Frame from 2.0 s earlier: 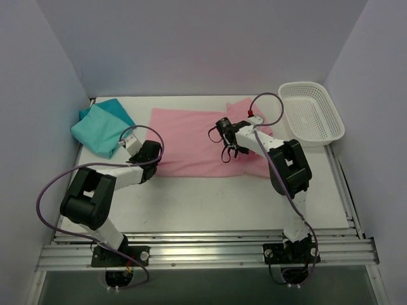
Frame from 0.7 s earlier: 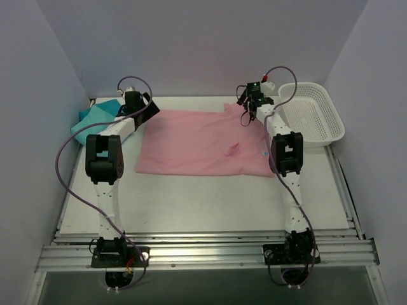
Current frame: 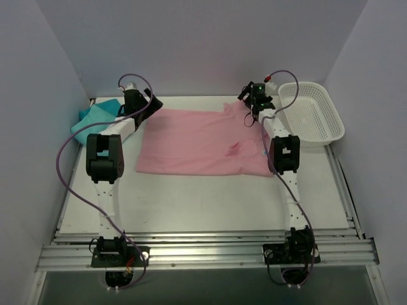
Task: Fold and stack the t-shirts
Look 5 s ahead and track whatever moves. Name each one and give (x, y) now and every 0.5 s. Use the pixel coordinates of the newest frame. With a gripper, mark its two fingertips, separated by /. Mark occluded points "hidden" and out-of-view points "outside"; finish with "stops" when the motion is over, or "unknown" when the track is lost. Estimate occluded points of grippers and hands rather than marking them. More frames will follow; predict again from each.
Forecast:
pink t-shirt: (207, 140) (205, 140) (205, 140) (205, 140) (205, 140) (205, 140) (207, 141) (207, 142) (206, 148) (205, 152) (205, 153)
left gripper: (147, 88)/(163, 104) (146, 93)/(161, 108) (139, 90)/(154, 107) (141, 89)/(156, 105) (148, 104)/(153, 110) (151, 109)/(152, 111) (150, 111)/(152, 113) (146, 112)/(147, 114) (145, 124)/(146, 126) (142, 127)/(147, 133) (139, 119)/(154, 136)
right gripper: (238, 98)/(251, 82) (237, 105)/(239, 103) (238, 106)/(240, 104) (238, 107)/(240, 104) (239, 107)/(241, 104) (240, 107)/(241, 104) (244, 107)/(246, 104) (247, 107)/(249, 105) (248, 122)/(250, 120) (248, 134)/(251, 129) (236, 148)/(245, 132)

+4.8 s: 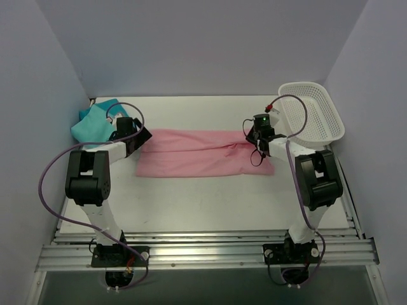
left gripper: (137, 119)/(152, 135) (141, 119)/(156, 137) (147, 123)/(161, 141) (151, 125)/(166, 144) (152, 125)/(167, 144) (153, 125)/(167, 144) (154, 126)/(169, 145) (156, 126)/(171, 146) (157, 127)/(172, 147) (161, 126)/(175, 146) (163, 124)/(176, 145)
right gripper: (245, 139)/(252, 129) (223, 159)/(233, 137) (227, 138)/(236, 125) (231, 127)/(238, 119) (237, 133)/(241, 128) (240, 137)/(243, 135) (242, 133)/(245, 131) (235, 143)/(237, 140) (226, 166)/(229, 163) (232, 158)/(234, 155) (240, 145)/(242, 143)

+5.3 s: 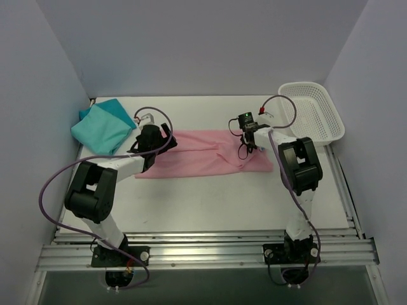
pink t-shirt: (204, 153) (206, 144) (205, 139) (205, 139) (205, 139) (205, 139) (205, 138) (208, 140) (216, 148) (227, 159) (227, 159)
left gripper: (164, 123)/(177, 144) (162, 121)/(176, 142) (158, 119)/(172, 140) (152, 119)/(167, 140) (148, 125)/(164, 147) (144, 128)/(161, 150) (143, 130)/(160, 152) (144, 131)/(161, 153) (151, 139)/(167, 160) (172, 161)/(186, 181) (191, 180)/(202, 201)
right gripper: (244, 139)/(246, 137) (244, 116)/(247, 115) (221, 97)/(235, 81) (202, 116)/(218, 96) (181, 160)/(193, 138) (161, 185)/(168, 162) (161, 182)/(166, 167) (179, 185)/(181, 181) (209, 191)/(215, 181) (234, 192)/(248, 168) (236, 204)/(250, 179)

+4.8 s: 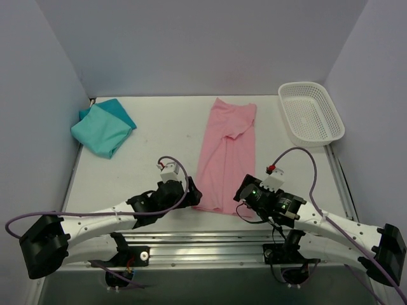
left gripper: (190, 177)/(202, 198) (191, 187)/(202, 208) (204, 182)/(214, 203) (204, 182)/(214, 203) (202, 182)/(212, 202) (198, 179)/(210, 199) (196, 179)/(209, 198) (191, 174)/(206, 192) (188, 172)/(204, 189) (188, 172)/(203, 190) (189, 177)/(203, 196)
right gripper: (234, 200)/(247, 175) (242, 213)/(254, 188) (240, 211)/(253, 191) (239, 210)/(253, 190) (239, 209)/(251, 188) (238, 209)/(248, 188) (231, 211)/(242, 187) (232, 215)/(242, 193) (236, 213)/(247, 192) (237, 212)/(249, 190) (239, 212)/(250, 191)

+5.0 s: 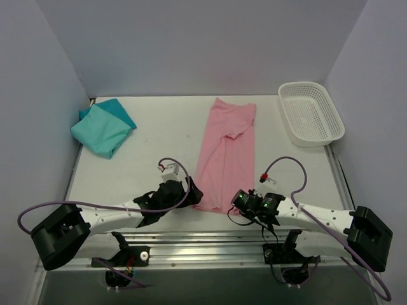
pink t-shirt: (227, 159) (227, 159) (227, 160) (227, 158) (227, 151) (227, 141) (228, 134) (227, 128) (225, 127) stops
left gripper: (188, 177)/(203, 196) (197, 195)/(201, 201) (199, 197)/(201, 201) (201, 191)/(202, 194) (203, 174)/(204, 177) (207, 152)/(208, 154) (208, 137)/(209, 139) (210, 115)/(212, 118) (189, 101)/(199, 111) (167, 87)/(187, 104) (185, 123)/(199, 143)
right gripper: (238, 212)/(250, 191) (242, 210)/(251, 195) (247, 209)/(252, 201) (246, 202)/(249, 199) (237, 183)/(240, 181) (236, 157)/(238, 155) (238, 139)/(240, 137) (239, 126)/(242, 124) (244, 116)/(254, 104) (249, 106)/(267, 84) (236, 149)/(249, 128)

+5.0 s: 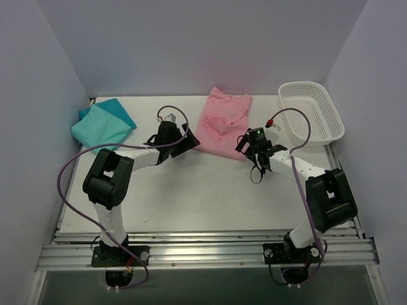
pink t-shirt: (223, 126) (223, 126) (223, 126) (223, 126) (221, 132) (222, 140) (223, 147) (219, 147) (222, 141) (223, 137) (223, 137)
left gripper: (185, 124)/(200, 144) (187, 123)/(202, 142) (187, 123)/(203, 141) (194, 141)/(197, 145) (195, 146)/(196, 148) (196, 149)/(197, 152) (196, 148)/(197, 150) (194, 135)/(195, 138) (196, 86)/(209, 99) (167, 80)/(186, 95) (165, 69)/(187, 84)
right gripper: (235, 150)/(249, 129) (228, 152)/(240, 133) (235, 157)/(238, 153) (235, 158)/(238, 154) (240, 159)/(242, 156) (247, 163)/(249, 160) (251, 158)/(253, 155) (240, 144)/(242, 141) (237, 109)/(248, 96) (246, 109)/(259, 92) (245, 98)/(265, 74)

